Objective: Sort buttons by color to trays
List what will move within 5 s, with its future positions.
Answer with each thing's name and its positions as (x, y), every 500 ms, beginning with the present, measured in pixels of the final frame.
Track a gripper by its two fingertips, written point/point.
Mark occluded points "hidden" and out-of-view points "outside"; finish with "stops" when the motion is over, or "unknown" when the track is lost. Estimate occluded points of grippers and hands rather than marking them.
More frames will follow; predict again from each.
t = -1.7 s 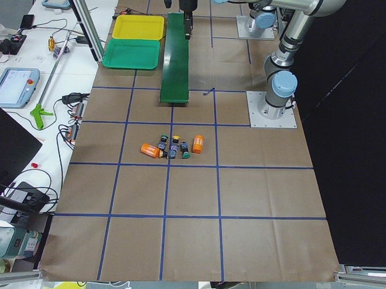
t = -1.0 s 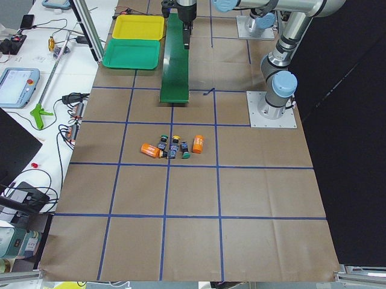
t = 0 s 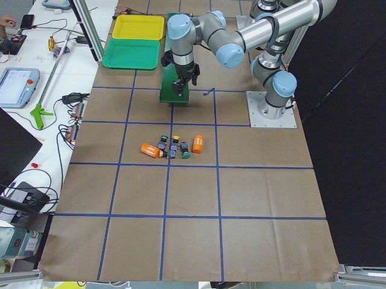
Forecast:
orange cylinder: (198, 144) (198, 144) (198, 144) (198, 144) (198, 144) (199, 145) (199, 145) (197, 137) (193, 126) (185, 106) (177, 87)
robot's left gripper: (182, 97)/(194, 85) (180, 112)/(197, 105) (183, 123)/(201, 120) (181, 130)/(198, 132) (187, 140)/(203, 142) (191, 144)/(207, 145) (193, 144)/(206, 145) (193, 142)/(203, 143) (188, 124)/(198, 124) (175, 90)/(185, 90) (169, 79)/(179, 78)

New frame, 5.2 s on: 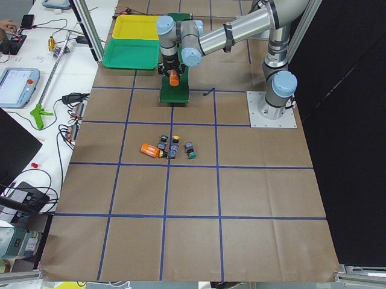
orange cylinder: (174, 78) (174, 77) (175, 77) (176, 75) (176, 69) (176, 62) (176, 56) (177, 50) (177, 45) (178, 40) (178, 36)
green push button: (190, 150) (190, 150) (190, 150) (190, 150) (190, 150) (190, 150) (190, 150) (190, 150) (191, 150) (191, 145) (189, 136)
robot's left gripper: (170, 79)/(179, 79) (172, 83)/(181, 82) (170, 84)/(182, 83) (165, 83)/(179, 82) (166, 94)/(183, 92) (170, 116)/(188, 111) (173, 140)/(189, 134) (179, 149)/(195, 143) (186, 152)/(197, 147) (188, 151)/(195, 148) (184, 137)/(192, 134)
robot's right gripper: outside outside outside outside outside outside outside outside (197, 3)/(182, 3) stops

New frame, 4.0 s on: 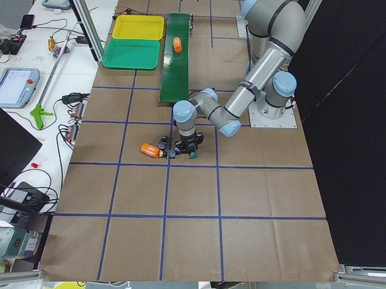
orange cylinder: (177, 45) (178, 40) (178, 36) hidden hidden hidden hidden (179, 11) (178, 8) stops
green push button: (191, 150) (191, 145) (188, 133) (182, 108) (175, 82) (175, 80) (175, 80) (176, 79) hidden hidden hidden
robot's left gripper: (186, 152)/(197, 148) (188, 150)/(195, 148) (183, 134)/(191, 132) (172, 100)/(180, 99) (172, 82)/(179, 82) (172, 80)/(179, 80) (172, 83)/(179, 83) (166, 81)/(181, 81) (166, 93)/(182, 93) (168, 113)/(185, 116) (169, 133)/(185, 138)

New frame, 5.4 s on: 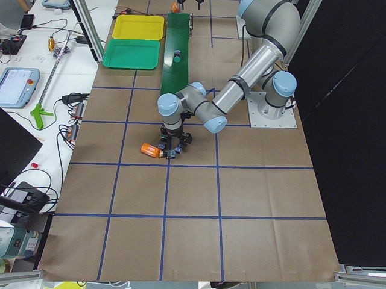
green push button: (177, 56) (177, 51) (178, 46) (178, 41) (179, 35) (176, 26) (163, 21) (154, 29) (149, 45) (147, 52) (147, 52)
yellow push button: (181, 145) (181, 146) (180, 141) (177, 122) (174, 104) (174, 85) (174, 83) hidden hidden hidden (177, 60)
robot's left gripper: (171, 139)/(186, 145) (174, 142)/(188, 147) (180, 149)/(185, 151) (179, 137)/(185, 138) (173, 107)/(179, 108) (172, 89)/(178, 89) (173, 85)/(178, 85) (168, 84)/(179, 84) (163, 95)/(179, 96) (163, 113)/(179, 116) (161, 128)/(177, 132)
robot's right gripper: (198, 11)/(184, 12) (188, 28)/(173, 28) (184, 39)/(170, 39) (186, 41)/(172, 41) (182, 39)/(176, 39) (179, 31)/(173, 31) (167, 23)/(161, 22) (150, 31)/(144, 30) (146, 45)/(140, 44) (155, 42)/(141, 39) (171, 22)/(157, 21)

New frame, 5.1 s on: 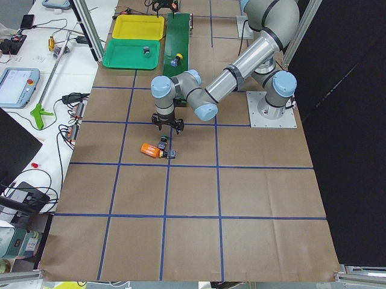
yellow push button: (177, 60) (177, 54) (177, 49) (177, 44) (178, 39) (178, 34) (177, 29) (166, 25) (154, 22) (145, 20) (145, 23)
green push button: (163, 142) (163, 142) (163, 142) (163, 142) (161, 141) (163, 127) (165, 105) (168, 98) (172, 91) (174, 84) (175, 77)
robot's left gripper: (161, 130)/(178, 133) (158, 135)/(174, 139) (156, 138)/(171, 143) (157, 141)/(170, 144) (160, 142)/(166, 144) (160, 132)/(167, 133) (163, 105)/(170, 105) (169, 91)/(176, 90) (169, 89)/(179, 88) (160, 97)/(176, 95) (161, 118)/(178, 114)
robot's right gripper: (173, 20)/(159, 19) (187, 16)/(173, 16) (186, 18)/(172, 17) (184, 27)/(170, 25) (183, 36)/(170, 34) (185, 37)/(173, 36) (181, 34)/(175, 33) (176, 25)/(171, 25) (157, 21)/(152, 20) (147, 27)/(142, 26) (156, 23)/(144, 22)

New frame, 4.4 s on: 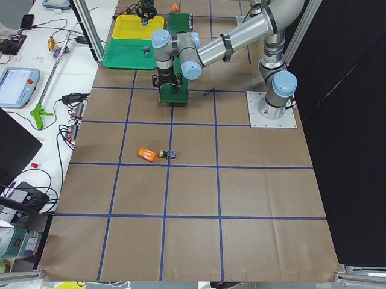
yellow push button: (145, 19) (145, 22) (146, 26) (146, 29) stops
green push button: (174, 86) (175, 79) (175, 71) (175, 64) (176, 58) (176, 52) (176, 47) hidden hidden hidden (165, 11)
yellow push button: (168, 154) (168, 154) (168, 154) (168, 154) (168, 153) (169, 151) (170, 131) (171, 104) (171, 86) (173, 84) (174, 82)
robot's left gripper: (161, 92)/(177, 91) (160, 112)/(177, 109) (161, 136)/(178, 129) (164, 153)/(174, 141) (166, 159)/(172, 146) (167, 156)/(171, 150) (167, 138)/(172, 132) (165, 103)/(173, 100) (168, 85)/(176, 85) (171, 83)/(178, 84) (165, 85)/(180, 86)
robot's right gripper: (147, 25)/(142, 24) (154, 26)/(144, 25) (168, 11)/(154, 11) (184, 12)/(170, 12) (184, 20)/(170, 19) (182, 35)/(168, 34) (183, 45)/(169, 44) (184, 43)/(170, 43) (182, 39)/(172, 39) (177, 32)/(173, 32) (169, 21)/(164, 21)

